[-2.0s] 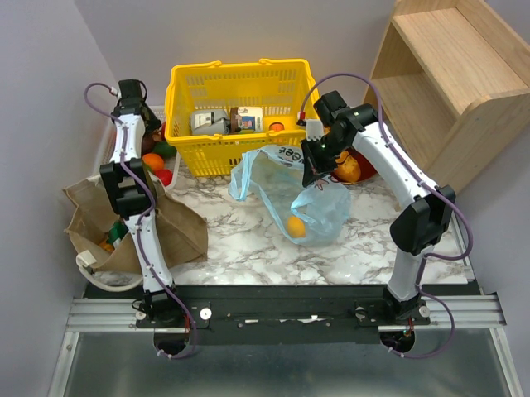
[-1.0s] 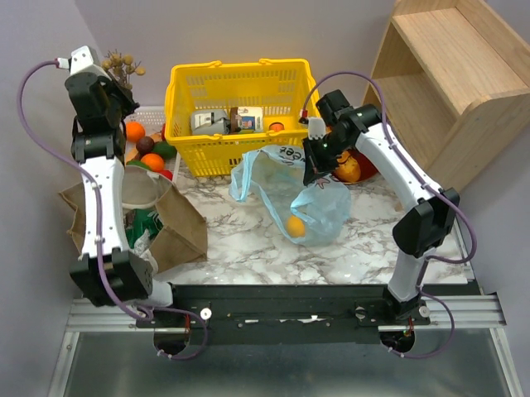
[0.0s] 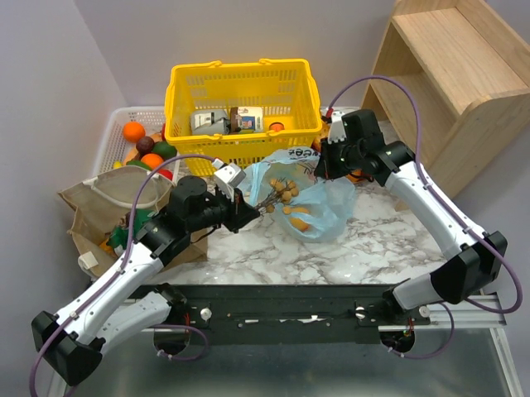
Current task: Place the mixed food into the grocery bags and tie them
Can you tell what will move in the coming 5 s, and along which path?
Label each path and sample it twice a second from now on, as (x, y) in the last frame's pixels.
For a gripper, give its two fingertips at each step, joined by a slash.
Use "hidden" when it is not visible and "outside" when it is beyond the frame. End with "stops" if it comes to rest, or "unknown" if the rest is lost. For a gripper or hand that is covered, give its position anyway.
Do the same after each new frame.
light blue plastic bag: (301, 193) (305, 193) (308, 195) (311, 196) (315, 198) (319, 199) (321, 197) (324, 197) (326, 198) (320, 199) (317, 199)
bunch of tan longans: (280, 194) (290, 172) (296, 169) (293, 182) (301, 194) (311, 205) (312, 206) (309, 203) (313, 212) (305, 217) (304, 218)
yellow lemon: (300, 219) (303, 219) (301, 220) (297, 221) (303, 222) (316, 224) (318, 225) (314, 226) (319, 224) stops
robot's left gripper: (260, 212)/(260, 212) (268, 191)/(268, 191) (275, 190)/(275, 190) (269, 199)/(269, 199) (285, 211)/(285, 211) (294, 221)/(294, 221) (293, 218)/(293, 218) (291, 213)/(291, 213) (292, 202)/(307, 219) (261, 186)/(284, 206) (270, 220)/(270, 220)
robot's right gripper: (316, 173)/(316, 173) (317, 178)/(317, 178) (320, 180)/(320, 180) (327, 177)/(327, 177) (328, 177)/(328, 177) (326, 179)/(326, 179) stops

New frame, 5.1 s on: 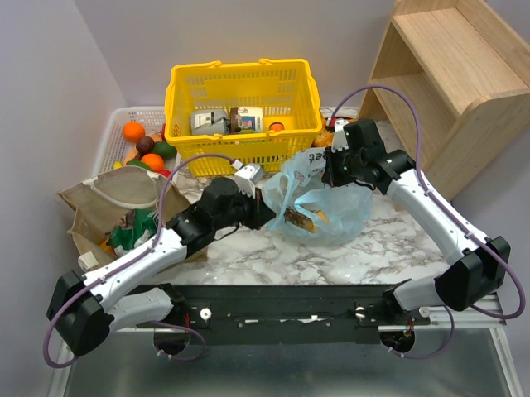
light blue plastic bag: (317, 198) (305, 200) (297, 198) (297, 199) (297, 199) (297, 198) (296, 198) (296, 198) (295, 194) (299, 189) (304, 190)
bunch of tan longans: (304, 218) (307, 207) (301, 203) (300, 204) (299, 204) (300, 202) (299, 201) (299, 199) (299, 197) (302, 196) (304, 197)
green avocado: (164, 150) (164, 150) (164, 150) (164, 150) (164, 150) (164, 151) hidden hidden hidden (267, 161) (300, 218)
robot's left gripper: (275, 213)/(275, 213) (276, 180)/(276, 180) (216, 130)/(245, 138) (128, 111)/(157, 101) (136, 138)/(154, 127) (149, 157)/(167, 145) (153, 157)/(167, 146) (128, 129)/(145, 116) (139, 95)/(162, 88) (277, 161)/(293, 177) (300, 213)/(310, 233)
robot's right gripper: (324, 179)/(324, 179) (324, 182)/(324, 182) (327, 178)/(327, 178) (321, 182)/(321, 182) (323, 181)/(323, 181) (322, 178)/(322, 178) (323, 180)/(323, 180) (320, 175)/(320, 175) (320, 167)/(320, 167) (329, 160)/(329, 160) (332, 161)/(332, 161)

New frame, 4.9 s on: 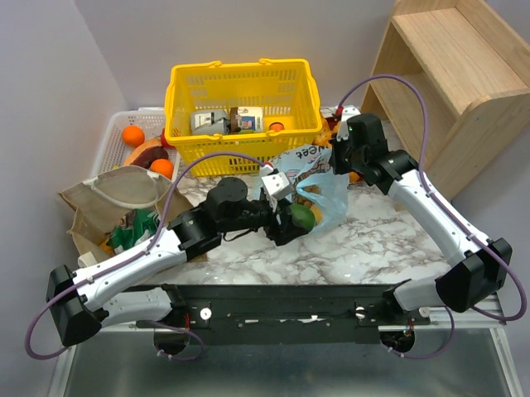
light blue plastic bag: (304, 189) (305, 190) (305, 190) (304, 191) (301, 192) (281, 194) (256, 199) (248, 201) stops
bunch of tan longans: (304, 197) (305, 197) (305, 197) (301, 198) (302, 198) (284, 197) (259, 203) (251, 207) stops
green avocado: (300, 218) hidden hidden (283, 210) (282, 212) (267, 212) hidden hidden hidden hidden hidden
yellow lemon: (314, 214) (314, 214) (314, 213) (313, 213) (312, 214) (294, 219) (268, 224) (258, 225) stops
robot's left gripper: (298, 210)/(309, 229) (289, 199)/(304, 216) (288, 184)/(309, 204) (260, 175)/(283, 199) (249, 193)/(263, 200) (241, 179)/(241, 179) (224, 184)/(224, 184) stops
robot's right gripper: (332, 161)/(332, 161) (332, 161)/(332, 161) (332, 161)/(332, 161) (333, 160)/(333, 160) (331, 160)/(331, 160) (332, 121)/(361, 120) (340, 132)/(360, 135) (347, 139)/(365, 141) (344, 143)/(363, 144) (342, 145)/(361, 147) (347, 147)/(356, 149)

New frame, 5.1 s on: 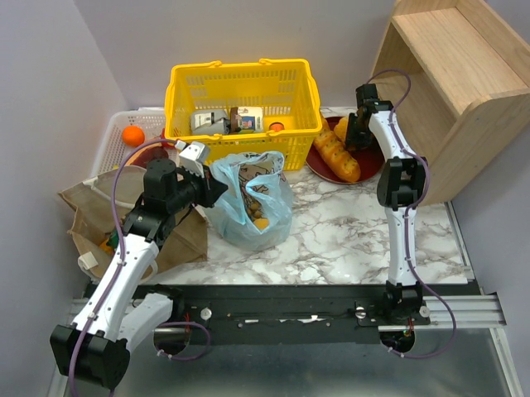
light blue plastic bag: (250, 200) (250, 201) (250, 201) (250, 201) (250, 201) (250, 201) (254, 200) (258, 199) stops
ring-shaped bread: (350, 131) (354, 135) (359, 139) (360, 140) (361, 139) (368, 142) (352, 147) (314, 161) (250, 194) (266, 190) (281, 188)
yellow lemon: (260, 224) (259, 224) (258, 224) (258, 224) (258, 224) (258, 224) (263, 224) (269, 224) (271, 223) hidden hidden
robot's left gripper: (227, 185)/(227, 185) (227, 186)/(227, 186) (228, 186)/(228, 186) (229, 187)/(229, 187) (229, 187)/(229, 187) (229, 186)/(229, 186) (232, 184)/(232, 184) (241, 183)/(241, 183) stops
robot's right gripper: (347, 148)/(356, 149) (354, 156)/(354, 156) (349, 131)/(359, 132) (347, 147)/(364, 144) (358, 145)/(358, 145) (364, 152)/(364, 152) (355, 161)/(355, 161) (321, 163)/(321, 163) (256, 207)/(256, 207) (275, 193)/(275, 193) (286, 193)/(286, 193)

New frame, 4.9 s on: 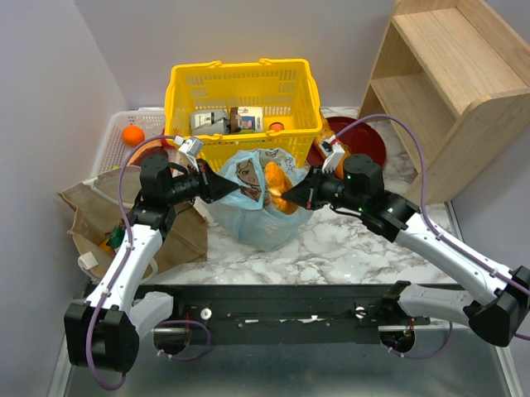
bunch of tan longans: hidden hidden hidden hidden hidden hidden hidden (264, 199) (265, 199) (271, 201) (276, 200)
ring-shaped bread: (281, 188) (284, 191) (265, 189) hidden hidden hidden hidden hidden hidden hidden hidden
robot's left gripper: (238, 184)/(238, 184) (239, 185)/(239, 185) (240, 186)/(240, 186) (239, 186)/(239, 186) (239, 186)/(239, 186) (239, 186)/(239, 186) (239, 186)/(239, 186) (232, 182)/(244, 189) (218, 157)/(237, 182) (244, 149)/(258, 178) (262, 156)/(272, 182)
robot's right gripper: (284, 194)/(284, 194) (285, 196)/(285, 196) (262, 192)/(262, 192) (262, 197)/(277, 194) (259, 216)/(271, 198) (249, 225)/(263, 205) (247, 219)/(257, 207) (255, 201)/(255, 201) (276, 170)/(276, 170) (272, 158)/(272, 158) (269, 159)/(269, 159)

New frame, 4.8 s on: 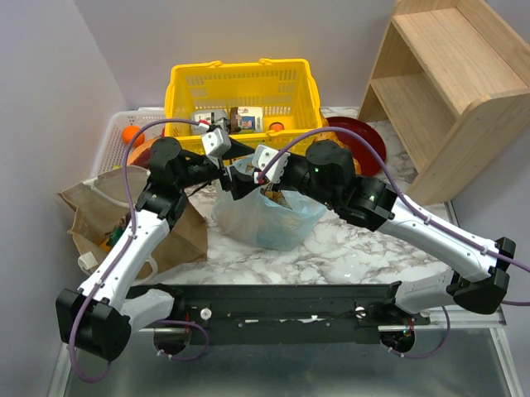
light blue plastic bag: (267, 204) (267, 204) (269, 202) (269, 201) (274, 196) (288, 190) (292, 196) (286, 200) (282, 203) stops
bunch of tan longans: (275, 200) (277, 201) (273, 200) (270, 200) (271, 194) (284, 187) (295, 197) (289, 206) (285, 212) stops
robot's left gripper: (256, 150)/(267, 178) (268, 170)/(275, 189) (267, 177)/(267, 177) (260, 177)/(260, 177) (257, 176)/(257, 176) (248, 170)/(248, 170) (247, 161)/(247, 161) (260, 170)/(260, 170) (257, 164)/(257, 164) (257, 165)/(257, 165) (260, 173)/(260, 173)
robot's right gripper: (270, 159)/(270, 159) (267, 159)/(267, 159) (273, 166)/(290, 136) (317, 166)/(339, 148) (319, 168)/(319, 168) (357, 143)/(357, 143) (324, 166)/(324, 166) (305, 162)/(305, 161) (304, 188)/(315, 157) (295, 195)/(300, 165) (298, 184)/(298, 184)

